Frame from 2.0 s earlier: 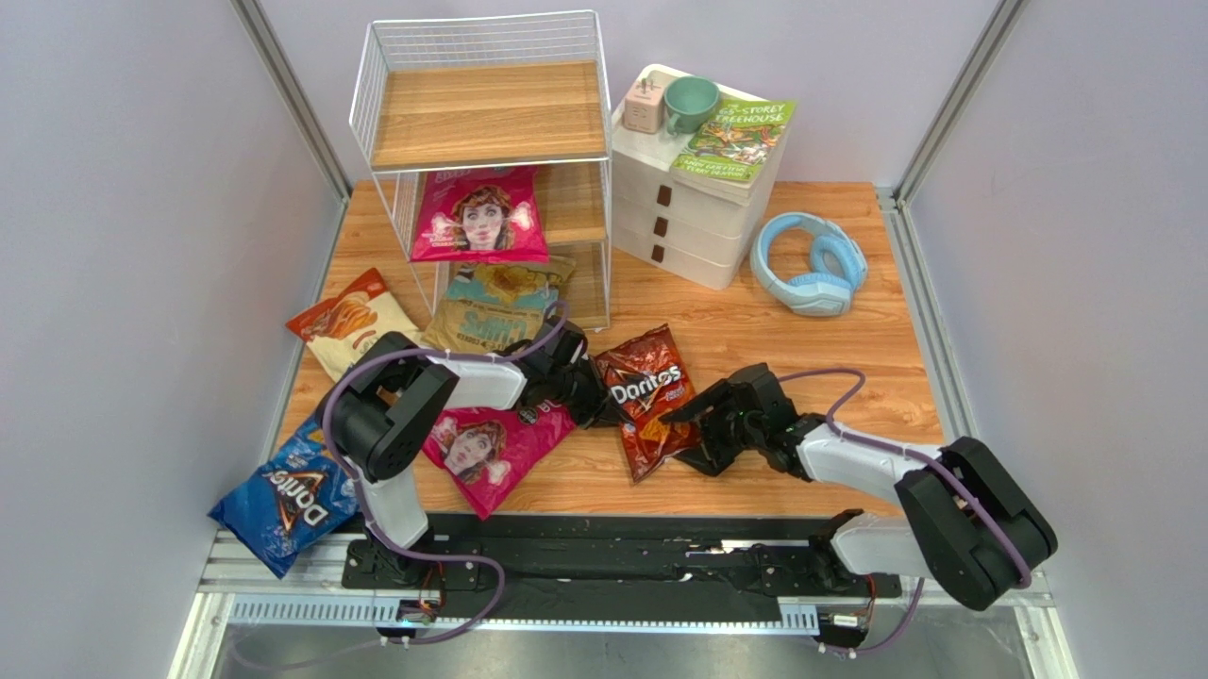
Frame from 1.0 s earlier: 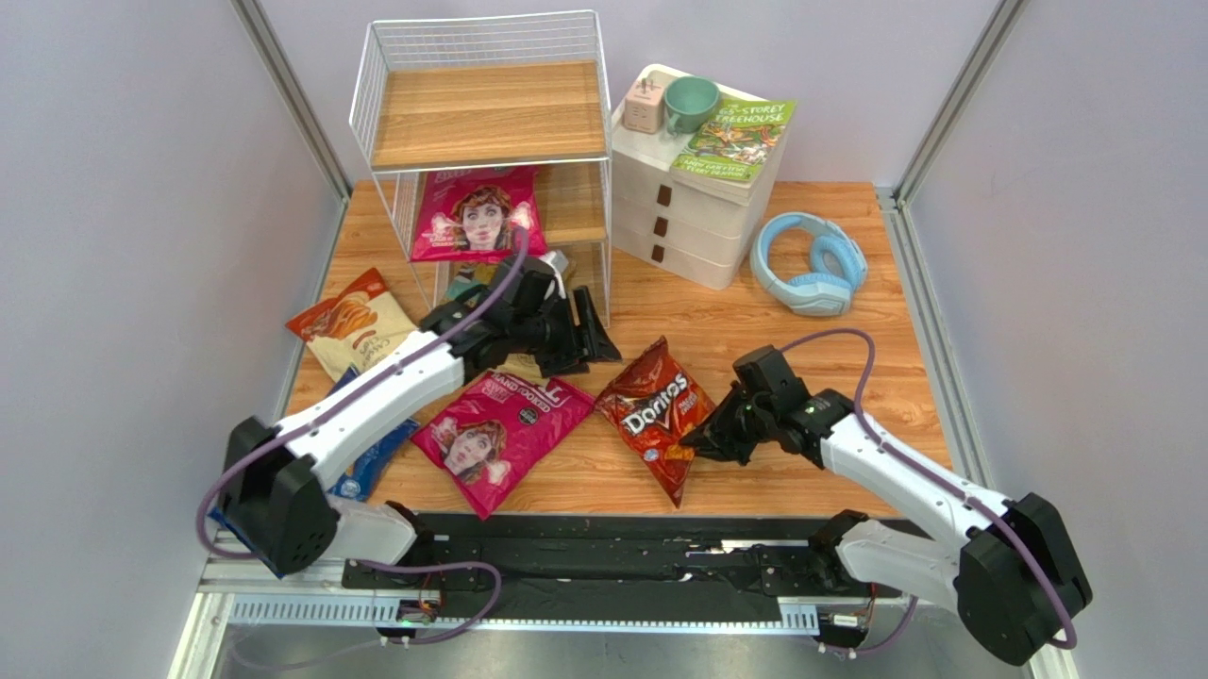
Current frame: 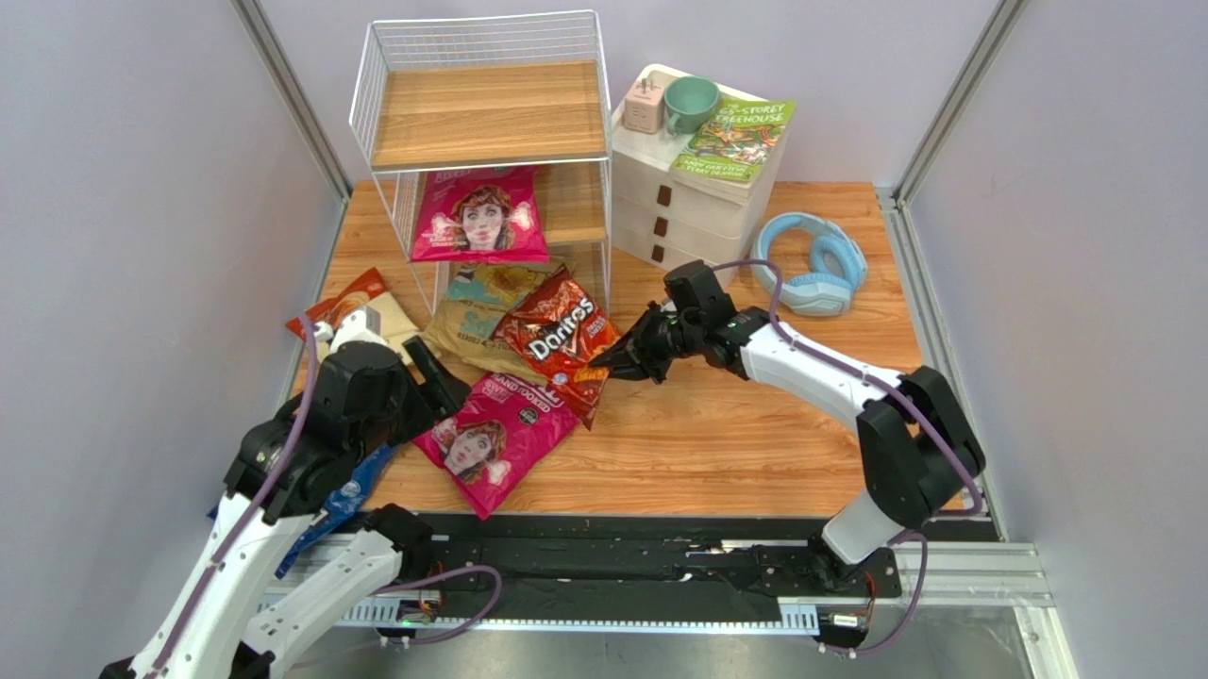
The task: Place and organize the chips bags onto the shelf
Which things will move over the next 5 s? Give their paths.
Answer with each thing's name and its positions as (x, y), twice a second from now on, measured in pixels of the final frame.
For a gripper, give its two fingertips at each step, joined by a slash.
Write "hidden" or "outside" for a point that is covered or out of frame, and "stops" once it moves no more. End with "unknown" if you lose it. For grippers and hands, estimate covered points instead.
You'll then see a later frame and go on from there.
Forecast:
red Doritos bag: (562, 341) (538, 315) (547, 298) (553, 289) (555, 283) (560, 279) (566, 280) (571, 285) (572, 287) (567, 289) (561, 289)
left gripper: (417, 339)/(460, 404) (380, 366)/(433, 422) (372, 368)/(428, 422) (374, 367)/(429, 422) (379, 364)/(432, 420) (381, 362)/(434, 419) (383, 362)/(435, 419) (389, 361)/(440, 419) (394, 360)/(444, 419) (394, 364)/(442, 422) (391, 374)/(438, 430)
right gripper: (589, 362)/(595, 368) (552, 338)/(557, 345) (552, 319)/(558, 327) (551, 315)/(556, 323) (550, 311)/(556, 320) (557, 296)/(556, 323) (558, 289)/(554, 329) (548, 278)/(546, 314) (541, 276)/(544, 303) (540, 296)/(546, 317) (533, 297)/(539, 322)

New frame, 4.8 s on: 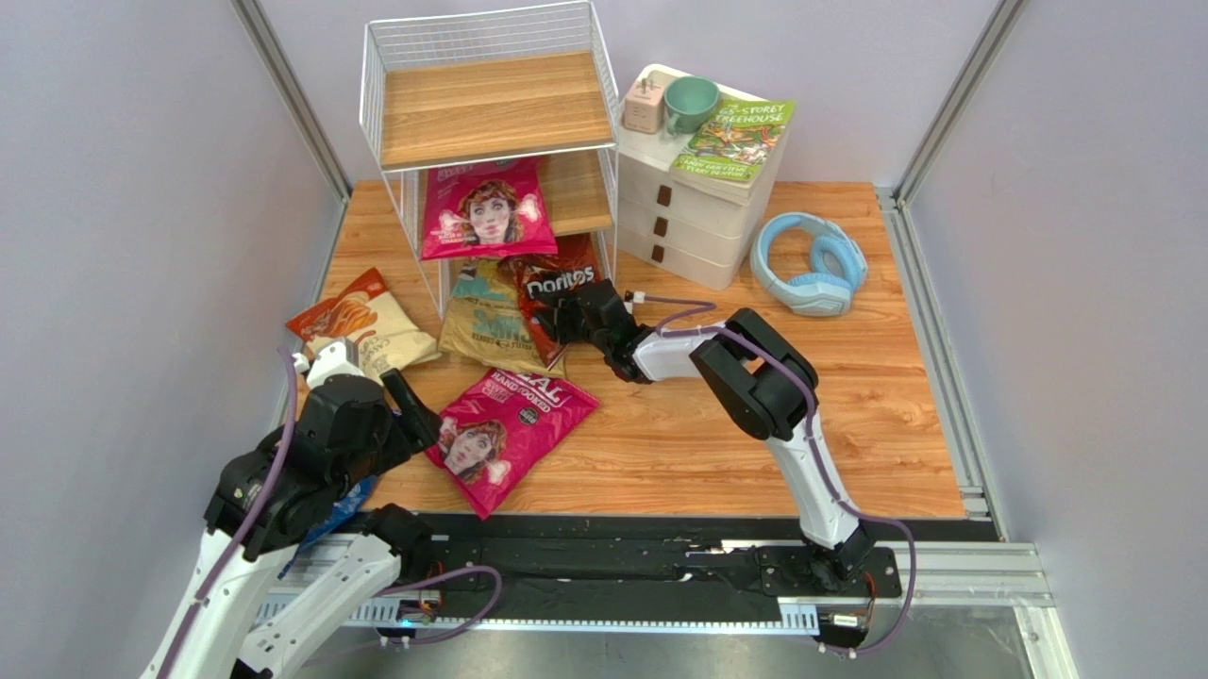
red Doritos bag: (562, 292) (558, 286) (559, 285) (563, 286) (564, 288) (564, 289) (564, 289) (564, 289) (564, 289) (567, 298) (577, 317)
left gripper: (393, 370)/(440, 426) (389, 378)/(436, 435) (391, 379)/(438, 435) (400, 363)/(445, 422) (417, 330)/(457, 394) (431, 300)/(465, 367) (445, 272)/(474, 340) (457, 263)/(482, 328) (454, 267)/(480, 336) (448, 272)/(476, 343) (460, 282)/(488, 351)
right gripper: (538, 307)/(544, 326) (528, 281)/(532, 316) (530, 270)/(529, 311) (551, 272)/(556, 307) (605, 272)/(643, 287) (623, 265)/(638, 316) (615, 256)/(626, 309) (602, 247)/(610, 296) (594, 244)/(603, 277) (597, 255)/(606, 277) (609, 280)/(617, 295)

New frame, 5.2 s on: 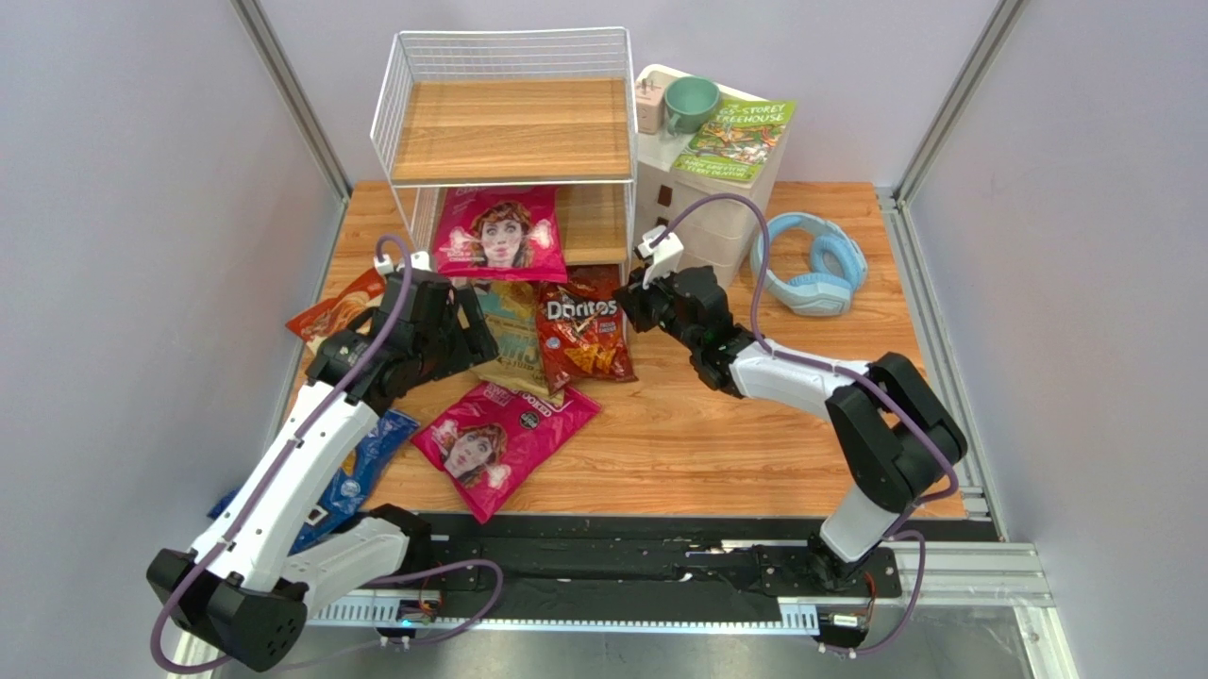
pink chips bag with a face: (500, 221) (502, 224) (501, 224) (495, 218) (497, 217) (502, 213) (504, 208) (504, 207) (516, 202) stops
left gripper: (470, 287)/(496, 355) (493, 302)/(520, 363) (514, 301)/(543, 357) (534, 302)/(564, 345) (550, 320)/(568, 345) (555, 333)/(561, 346) (557, 327)/(561, 338) (555, 334)/(559, 345) (557, 332)/(560, 343) (534, 296)/(551, 321) (471, 246)/(516, 297)

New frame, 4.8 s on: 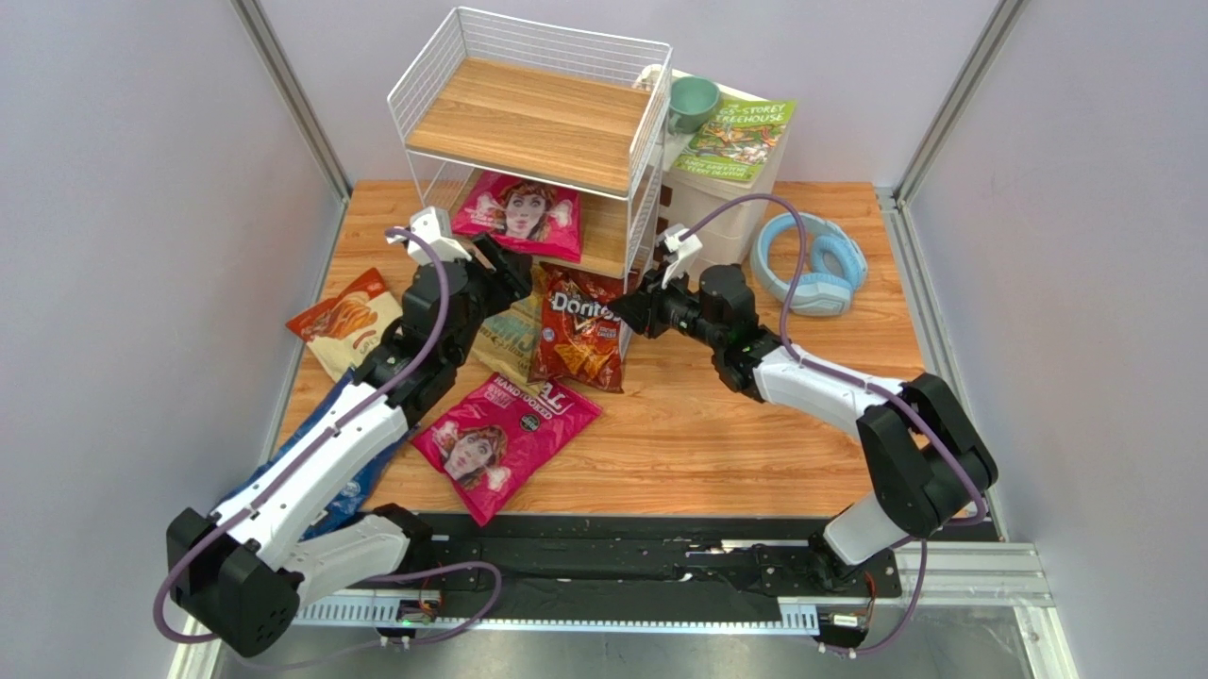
red Doritos bag: (579, 328) (590, 335) (607, 342) (620, 346) (625, 347) (625, 347) (619, 341) (612, 338) (613, 339) (604, 342) (595, 342)
white wire shelf with wooden boards: (532, 189) (539, 198) (551, 206) (562, 211) (568, 215) (568, 215) (561, 208) (555, 204) (557, 202) (539, 210) (526, 207)
pink chips bag with a face: (521, 200) (530, 208) (543, 217) (553, 224) (559, 226) (559, 226) (553, 219) (548, 215) (549, 215) (531, 228) (518, 226)
tan and teal chips bag: (498, 323) (510, 329) (524, 340) (535, 349) (540, 353) (540, 353) (532, 345) (531, 342) (530, 341) (525, 353) (520, 353)
pink REAL chips bag: (504, 443) (504, 443) (505, 446) (506, 451) (506, 456) (506, 456) (506, 456) (506, 456) (506, 456) (509, 468) (510, 471)
left gripper: (487, 238)/(530, 287) (442, 262)/(488, 316) (425, 259)/(471, 318) (428, 244)/(473, 297) (417, 241)/(470, 279) (436, 211)/(481, 251) (438, 241)/(453, 255) (452, 221)/(476, 246) (455, 239)/(469, 255) (444, 269)/(455, 284) (437, 274)/(449, 288)
right gripper: (610, 304)/(617, 313) (622, 309)/(628, 318) (639, 314)/(644, 323) (652, 314)/(658, 323) (659, 313)/(664, 323) (659, 313)/(664, 322) (651, 309)/(657, 317) (646, 302)/(652, 312) (647, 305)/(653, 313) (636, 304)/(645, 313) (662, 301)/(681, 316)

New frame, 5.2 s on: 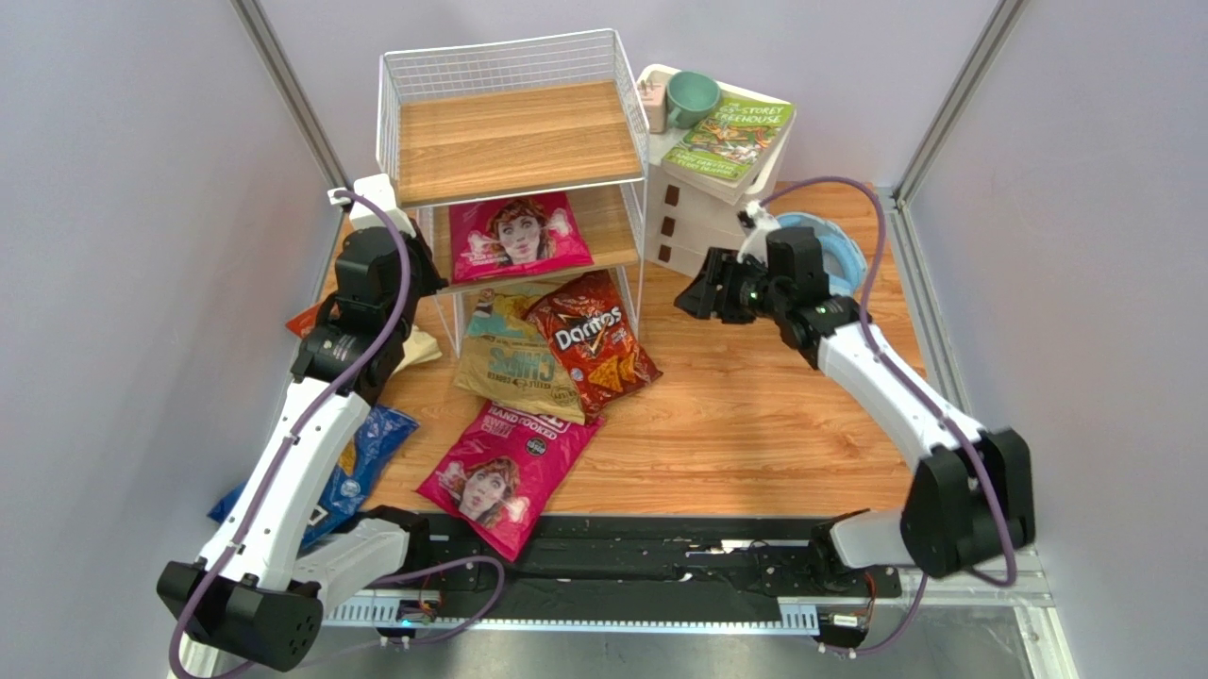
red Doritos bag: (593, 341) (591, 344) (588, 345) (589, 343) (589, 323) (587, 306) (588, 310) (590, 311) (595, 305) stops
left gripper: (436, 272)/(447, 285) (435, 274)/(446, 288) (434, 276)/(445, 291) (432, 279)/(444, 294) (434, 275)/(445, 289) (436, 272)/(447, 285) (439, 270)/(450, 285) (440, 249)/(458, 278) (446, 226)/(467, 258) stops
right gripper: (676, 300)/(700, 317) (651, 348)/(667, 375) (626, 381)/(636, 415) (607, 374)/(615, 394) (595, 355)/(601, 364) (586, 333)/(592, 343) (587, 331)/(591, 357) (590, 329)/(592, 362) (623, 329)/(620, 365) (608, 360)/(610, 394) (577, 373)/(588, 397)

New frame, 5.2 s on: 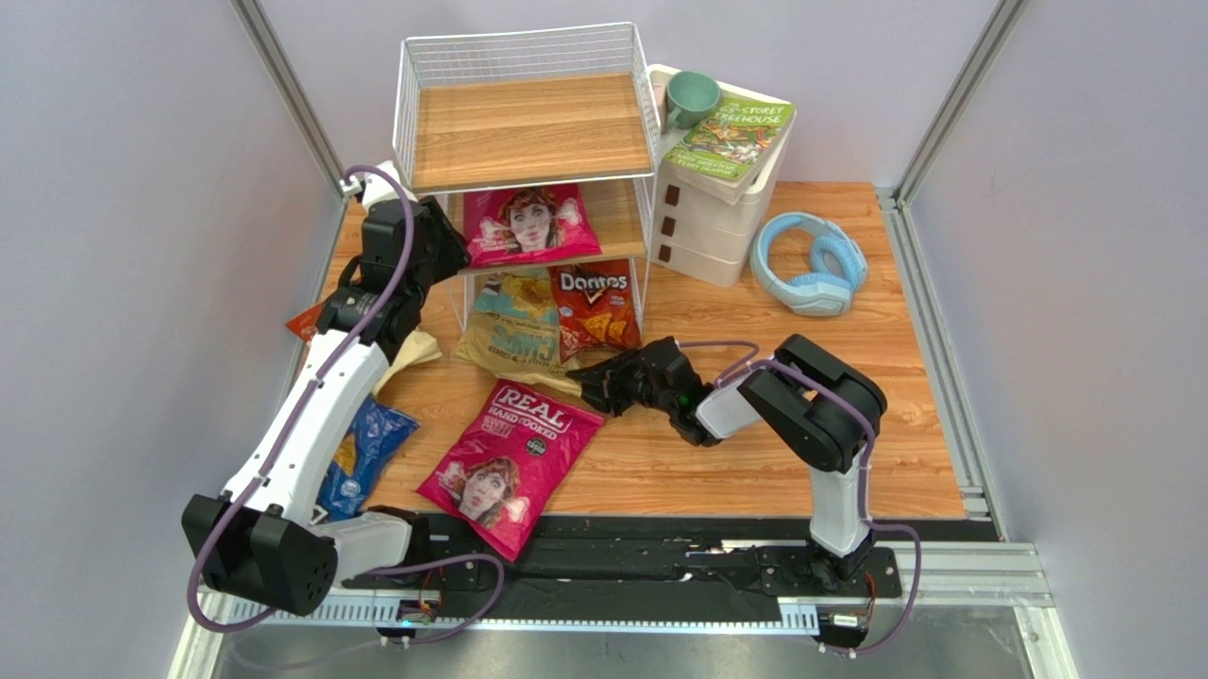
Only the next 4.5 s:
left gripper: (449, 224)/(470, 258) (449, 224)/(470, 258) (449, 224)/(470, 258) (449, 224)/(470, 258) (449, 224)/(470, 258) (448, 223)/(469, 257) (441, 212)/(466, 252) (424, 190)/(461, 249) (370, 202)/(421, 264) (388, 318)/(437, 372)
right gripper: (568, 373)/(581, 392) (563, 372)/(576, 387) (561, 362)/(576, 383) (581, 361)/(590, 384) (575, 334)/(582, 353) (585, 318)/(589, 338) (602, 303)/(604, 326) (648, 323)/(650, 346) (660, 326)/(667, 351) (635, 397)/(660, 420)

